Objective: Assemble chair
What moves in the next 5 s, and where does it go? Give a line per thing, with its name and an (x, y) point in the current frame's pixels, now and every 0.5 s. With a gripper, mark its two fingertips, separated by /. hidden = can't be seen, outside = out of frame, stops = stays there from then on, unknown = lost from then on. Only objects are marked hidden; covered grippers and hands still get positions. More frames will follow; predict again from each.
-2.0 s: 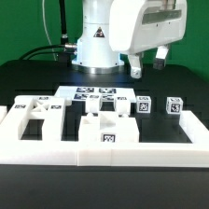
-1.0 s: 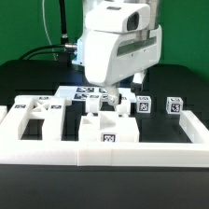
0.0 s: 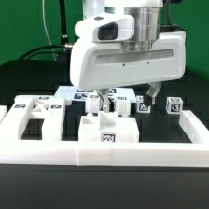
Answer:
white chair seat: (109, 128) (109, 128) (109, 128) (109, 129) (109, 129) (109, 129) (133, 128) (149, 132) (158, 134) stops
gripper: (112, 111)/(144, 106) (113, 115)/(150, 113) (113, 130)/(149, 128) (118, 132)/(145, 130) (129, 131)/(134, 131) (131, 131)/(132, 131) (151, 129)/(153, 129) (177, 137)/(179, 137) (178, 133)/(185, 132) (157, 109)/(191, 105) (139, 101)/(175, 98)

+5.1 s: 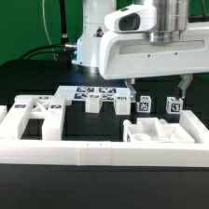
white chair leg: (122, 104) (122, 104) (122, 104) (122, 104) (122, 104) (122, 104) (122, 104) (123, 103) (126, 89) (127, 77) (130, 73)
gripper: (139, 101)/(175, 98) (117, 97)/(150, 95) (115, 98)/(147, 95) (108, 96)/(139, 94) (110, 101)/(140, 99) (108, 106)/(138, 104) (108, 108)/(137, 106) (116, 108)/(129, 107) (121, 92)/(135, 91) (120, 78)/(134, 76) (122, 69)/(137, 67)

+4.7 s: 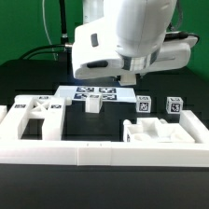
white chair leg: (127, 77) (131, 70) (136, 74) (141, 78) (151, 81) (168, 87) (179, 95) (180, 99) (184, 104) (187, 110) (190, 111)
gripper: (120, 78)/(134, 76) (123, 70)/(139, 68) (126, 62)/(143, 61) (125, 62)/(142, 62) (152, 68)/(170, 67) (163, 72)/(180, 71) (173, 79)/(191, 78) (178, 83)/(195, 83) (178, 90)/(195, 89) (182, 95)/(199, 94) (182, 97)/(198, 96)

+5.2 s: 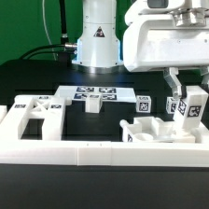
white chair seat: (157, 133) (157, 133) (158, 133) (158, 133) (158, 133) (158, 133) (158, 133) (158, 133) (158, 133) (162, 132) (165, 131)
gripper: (184, 97)/(201, 96) (184, 97)/(200, 96) (183, 101)/(199, 100) (175, 99)/(206, 97) (171, 79)/(207, 77) (170, 82)/(207, 80) (172, 85)/(207, 80) (170, 95)/(206, 88) (169, 102)/(205, 95) (179, 100)/(195, 97) (180, 100)/(198, 99)

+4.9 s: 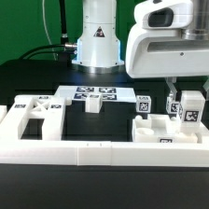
white chair seat: (164, 131) (168, 131) stops
gripper: (179, 100)/(197, 99) (188, 99)/(207, 101) (192, 101)/(207, 105) (182, 98)/outside (178, 103)/outside (180, 110)/outside (185, 110)/(204, 105) (187, 110)/(201, 106) (185, 109)/(204, 109) (186, 108)/(204, 110) (187, 108)/(202, 112)

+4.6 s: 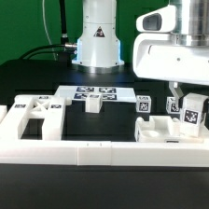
gripper: (186, 108)/(204, 111) (188, 107)/(202, 112) (196, 107)/(205, 113) (188, 104)/outside (180, 104)/outside (179, 105)/outside (182, 109)/(207, 107) (185, 108)/(203, 108) (185, 108)/(203, 110) (189, 107)/(203, 112) (190, 107)/(205, 113)

